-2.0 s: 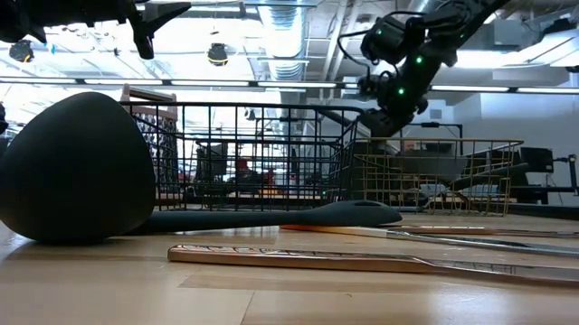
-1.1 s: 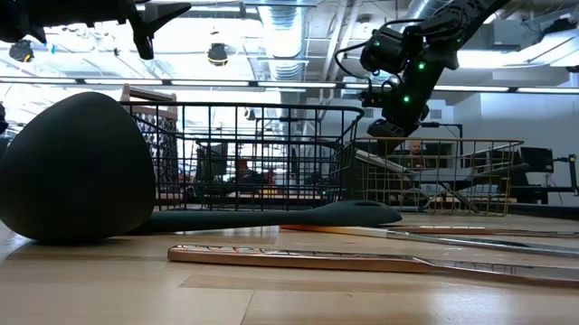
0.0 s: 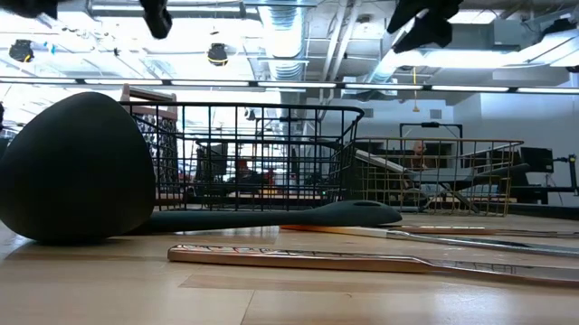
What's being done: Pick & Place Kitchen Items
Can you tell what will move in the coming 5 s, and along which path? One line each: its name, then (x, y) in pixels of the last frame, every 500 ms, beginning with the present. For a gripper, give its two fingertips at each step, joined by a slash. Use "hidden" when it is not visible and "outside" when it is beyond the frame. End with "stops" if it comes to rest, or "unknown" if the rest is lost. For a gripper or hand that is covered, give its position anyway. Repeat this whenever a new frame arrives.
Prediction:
black ladle: (72, 172) (72, 172) (72, 172) (72, 172) (77, 152) (95, 74) (59, 32) (154, 7) (219, 11) (270, 15) (287, 15)
robot's left gripper: outside outside (97, 84)/(54, 33) (94, 164)/(46, 130) (44, 205)/(34, 201) (121, 36)/(120, 34) outside outside outside outside outside
robot's right gripper: (388, 34)/(394, 52) (409, 31)/(410, 52) (424, 27)/(420, 49) (434, 27)/(426, 50) (433, 27)/(426, 50) (433, 27)/(426, 49) outside/(397, 23) outside outside outside/(274, 18) outside/(271, 19)

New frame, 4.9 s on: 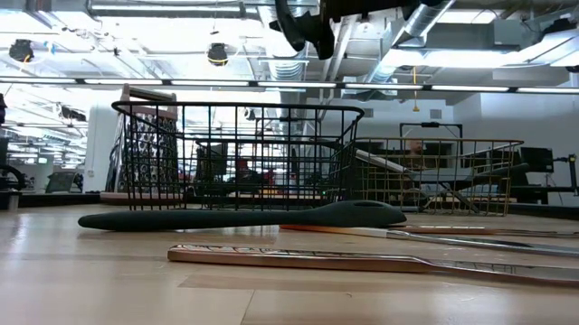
black ladle: (288, 16) (285, 11) hidden hidden (337, 41) (332, 42) (323, 44) (321, 48) (312, 48) (306, 45) (271, 43)
robot's left gripper: outside outside outside outside outside outside (277, 9)/(279, 7) (286, 41)/(286, 53) (287, 56)/(290, 73) (286, 54)/(286, 59) (283, 48)/(283, 49)
robot's right gripper: outside/(271, 25) outside/(269, 5) outside outside (351, 30)/(352, 33) (336, 45)/(337, 51) (332, 38)/(334, 45) (332, 43)/(334, 49) (328, 40)/(329, 47) (323, 36)/(325, 43) outside/(306, 8)

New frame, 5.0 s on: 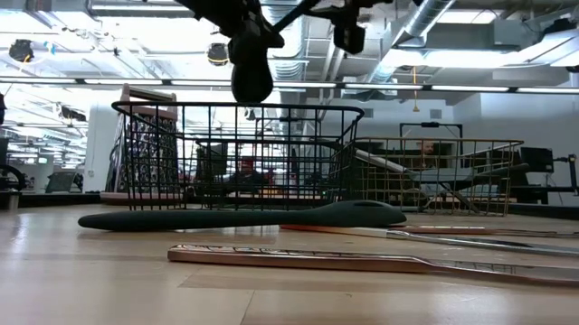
black ladle: (271, 43) (260, 39) (261, 42) (277, 69) (285, 96) (285, 111) (286, 120) (285, 131) (277, 154) (269, 177) (262, 183)
robot's left gripper: (283, 48)/(283, 49) (275, 50)/(275, 50) (262, 35)/(262, 34) (284, 78)/(284, 78) (287, 104)/(288, 104) (286, 121)/(286, 121) (289, 132)/(290, 132) (288, 135)/(289, 134) (286, 136)/(291, 134) (289, 136)/(294, 135) (281, 64)/(288, 58)
robot's right gripper: outside/(306, 8) outside outside outside outside outside outside outside outside outside outside

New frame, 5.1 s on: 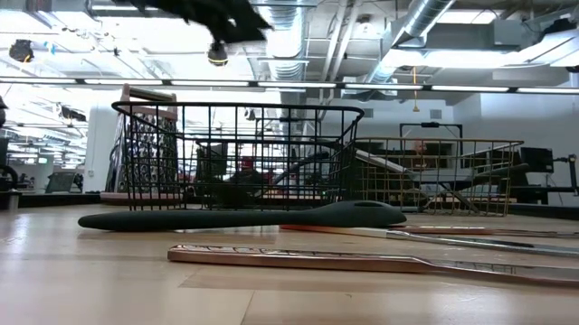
black serving spoon: hidden hidden hidden hidden hidden hidden (53, 170) (160, 30) hidden hidden hidden
robot's left gripper: (267, 35)/(272, 25) outside outside outside outside outside outside outside outside outside outside

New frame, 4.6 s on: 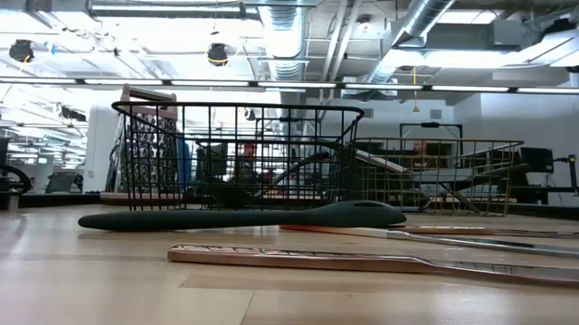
black serving spoon: hidden hidden hidden hidden hidden hidden hidden (266, 141) (244, 141) (237, 162) (237, 162)
robot's right gripper: outside outside outside outside outside outside outside outside (327, 8)/(327, 9) (330, 26)/(330, 26) (337, 21)/(337, 21)

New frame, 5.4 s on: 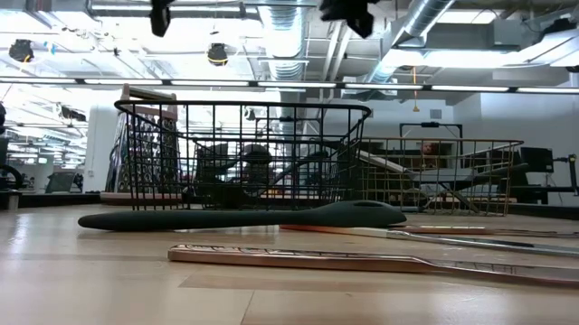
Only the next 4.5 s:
robot's left gripper: outside (197, 31)/(197, 31) (195, 52)/(195, 52) (245, 85)/(251, 79) (249, 116)/(260, 114) (241, 139)/(255, 140) (238, 147)/(257, 143) (240, 149)/(259, 143) (236, 145)/(256, 141) (235, 162)/(255, 161)
robot's right gripper: (318, 13)/(319, 21) (272, 31)/(281, 48) (254, 40)/(261, 62) outside outside outside outside outside outside outside

